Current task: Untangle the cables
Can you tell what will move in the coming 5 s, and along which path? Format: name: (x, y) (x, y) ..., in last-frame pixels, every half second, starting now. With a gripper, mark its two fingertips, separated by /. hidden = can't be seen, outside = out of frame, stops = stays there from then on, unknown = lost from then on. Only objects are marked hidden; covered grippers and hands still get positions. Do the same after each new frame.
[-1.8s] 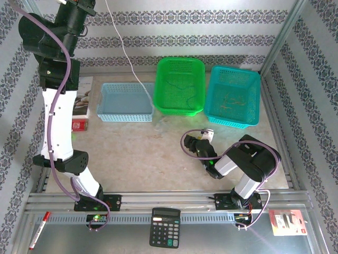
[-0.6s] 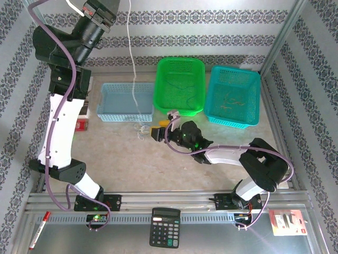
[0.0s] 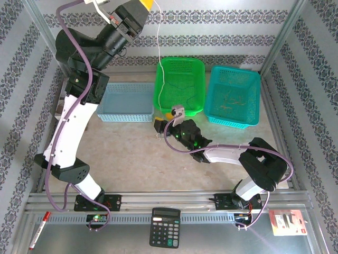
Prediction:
white cable: (161, 69) (164, 70) (163, 66) (161, 63) (158, 60) (153, 62) (148, 61) (141, 60) (126, 62) (117, 71) (129, 97)
white cable: (161, 133) (163, 135) (177, 132) (190, 129) (201, 127) (204, 129) (205, 127) (209, 122) (201, 122) (179, 129) (174, 137)
white cable: (163, 133) (165, 136) (178, 133) (191, 131) (202, 129) (205, 130) (206, 128) (211, 124) (203, 124) (181, 130) (175, 137)
blue cable: (164, 132) (166, 133) (180, 132) (193, 131) (204, 131) (206, 131) (206, 130) (210, 126) (207, 125) (188, 128) (179, 132)
yellow cable: (164, 132) (166, 134) (179, 133) (192, 131) (203, 130) (205, 130) (207, 129) (211, 125) (204, 125) (183, 130) (178, 135)
robot's left gripper: outside outside outside outside outside outside outside outside outside outside (100, 34)/(100, 34)
robot's right gripper: (156, 118)/(166, 115) (159, 118)/(170, 116) (166, 116)/(168, 115) (189, 124)/(193, 125) (201, 134)/(207, 137) (206, 136)/(208, 137) (208, 136)/(209, 136) (223, 134)/(224, 134) (239, 138)/(239, 138) (208, 129)/(208, 129) (198, 124)/(198, 125)

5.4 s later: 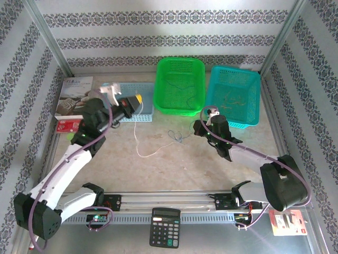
white cable: (146, 140) (153, 146) (160, 152) (167, 158) stops
white cable: (180, 139) (178, 139) (177, 139) (176, 139) (173, 141) (171, 142) (170, 142) (170, 142) (170, 142) (170, 142) (174, 137)
white cable: (181, 139) (180, 139) (179, 140) (177, 141) (175, 144) stops
blue cable: (180, 134) (178, 136) (176, 137) (174, 138) (173, 137) (172, 138) stops
yellow cable: (183, 136) (181, 136) (180, 136) (179, 136) (177, 137) (177, 137) (175, 137) (175, 137) (176, 135) (182, 130) (180, 130)
robot's left gripper: (140, 96)/(140, 96) (155, 125)/(159, 126) (156, 118)/(167, 123) (172, 127)/(178, 131) (176, 130)/(176, 130) (171, 133)/(171, 133) (161, 144)/(161, 144) (160, 144)/(160, 144) (157, 142)/(161, 143) (154, 130)/(163, 135) (164, 135)/(172, 139)
robot's right gripper: (195, 122)/(196, 122) (193, 122)/(193, 122) (188, 122)/(188, 122) (180, 124)/(181, 124) (176, 126)/(180, 125) (187, 133)/(191, 133) (184, 131)/(191, 132) (184, 130)/(190, 130) (187, 126)/(187, 126) (188, 119)/(189, 119) (182, 119)/(182, 119)

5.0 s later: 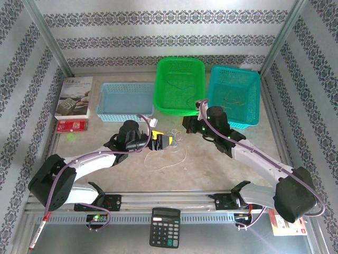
white cable: (174, 137) (172, 133) (167, 134) (163, 136) (162, 140) (162, 142) stops
yellow cable: (180, 130) (175, 126) (182, 114) (186, 110) (184, 116) (182, 120) (181, 118) (181, 116) (187, 111) (224, 101) (240, 91)
robot's left gripper: (164, 135)/(172, 139) (167, 136)/(174, 140) (171, 135)/(172, 135) (162, 144)/(162, 144) (161, 137)/(169, 141) (163, 124)/(171, 124) (169, 117)/(173, 116) (163, 112)/(163, 112) (158, 112)/(160, 111) (156, 117)/(162, 117) (152, 126)/(161, 127)
robot's right gripper: (182, 119)/(182, 119) (177, 118)/(177, 118) (174, 118)/(174, 118) (204, 104)/(204, 104) (196, 109)/(196, 109) (186, 112)/(186, 112) (179, 115)/(179, 115) (203, 107)/(203, 107) (219, 104)/(219, 104) (246, 85)/(246, 85) (257, 75)/(257, 75)

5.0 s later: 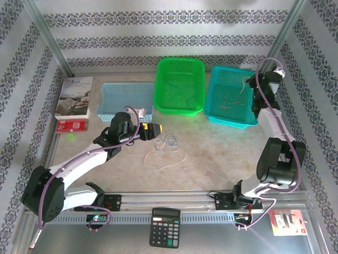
white cable: (166, 159) (166, 159) (166, 159) (166, 159) (166, 157) (169, 156) (173, 157) (175, 157) (174, 157) (181, 158) (185, 158)
white cable: (162, 142) (162, 142) (162, 142) (162, 142) (163, 140) (164, 139) (165, 138) (166, 137) (166, 137) (163, 135) (160, 135)
white cable: (172, 145) (172, 145) (172, 145) (172, 145) (170, 141) (169, 138) (169, 138) (170, 138) (170, 138) (167, 135) (166, 134)
blue cable: (170, 141) (170, 141) (170, 141) (170, 141) (171, 134) (172, 129) (171, 129) (171, 127) (171, 124) (178, 125) (181, 124)
yellow cable: (240, 91) (232, 97) (230, 101) stops
robot's left gripper: (152, 126)/(161, 127) (156, 128)/(166, 131) (165, 140)/(173, 145) (167, 143)/(170, 145) (170, 135)/(170, 135) (171, 123)/(171, 123) (170, 123)/(170, 123) (172, 127)/(172, 127) (173, 127)/(173, 127) (167, 120)/(167, 120) (159, 115)/(159, 115)
robot's right gripper: (257, 75)/(257, 75) (242, 82)/(250, 89) (203, 103)/(212, 107) (191, 134)/(199, 136) (181, 143)/(184, 144) (182, 143)/(182, 144) (181, 138)/(189, 139) (181, 130)/(189, 130) (175, 129)/(180, 130) (192, 138)/(192, 138) (200, 141)/(200, 141)

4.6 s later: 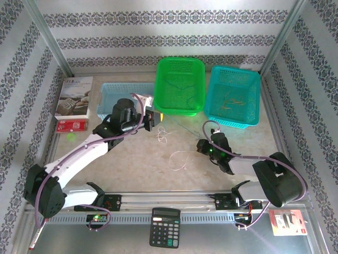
white cable: (182, 159) (185, 158) (192, 156) (186, 160) (183, 163) stops
white cable: (163, 135) (159, 135) (128, 134) (129, 139) (130, 142) stops
white cable: (167, 134) (166, 134) (152, 141) stops
blue cable: (180, 125) (181, 124) (130, 125) (141, 122) (153, 110) (167, 91) (174, 95) (178, 98) stops
robot's left gripper: (163, 115)/(163, 115) (156, 112)/(156, 112) (129, 100)/(129, 100) (139, 103)/(139, 103) (145, 89)/(145, 89) (157, 56)/(157, 56) (170, 74)/(177, 73) (162, 69)/(175, 69) (137, 97)/(152, 97) (116, 132)/(130, 124) (110, 137)/(123, 127)
robot's right gripper: (198, 142)/(198, 142) (202, 141)/(202, 141) (212, 143)/(212, 143) (194, 135)/(201, 138) (193, 130)/(201, 132) (196, 133)/(205, 136) (197, 136)/(206, 139) (196, 136)/(205, 137) (180, 136)/(190, 135) (159, 141)/(169, 137) (143, 141)/(152, 135)

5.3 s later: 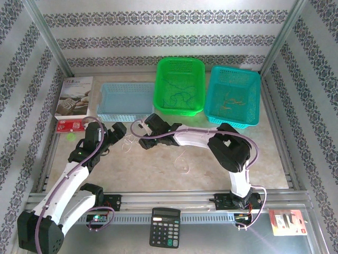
white cable: (183, 163) (185, 167) (190, 170) stops
white cable: (130, 142) (135, 143) (138, 144) (138, 144) (138, 144) (139, 143) (140, 143) (143, 136) (146, 128) (149, 121) (149, 121)
white cable: (153, 142) (159, 147) (163, 147) (165, 146) (167, 149) stops
robot's left gripper: (109, 137)/(122, 127) (109, 137)/(122, 127) (118, 140)/(127, 134) (124, 142)/(132, 140) (123, 146)/(131, 145) (125, 145)/(132, 145) (129, 144)/(131, 144) (130, 132)/(130, 132) (133, 114)/(133, 114) (135, 114)/(135, 114) (136, 114)/(136, 114)
robot's right gripper: (143, 142)/(151, 135) (152, 142)/(152, 142) (167, 138)/(167, 138) (166, 140)/(171, 137) (162, 137)/(169, 133) (160, 136)/(168, 132) (160, 137)/(167, 133) (158, 138)/(166, 134) (153, 137)/(161, 133) (156, 132)/(165, 128) (148, 131)/(157, 128)

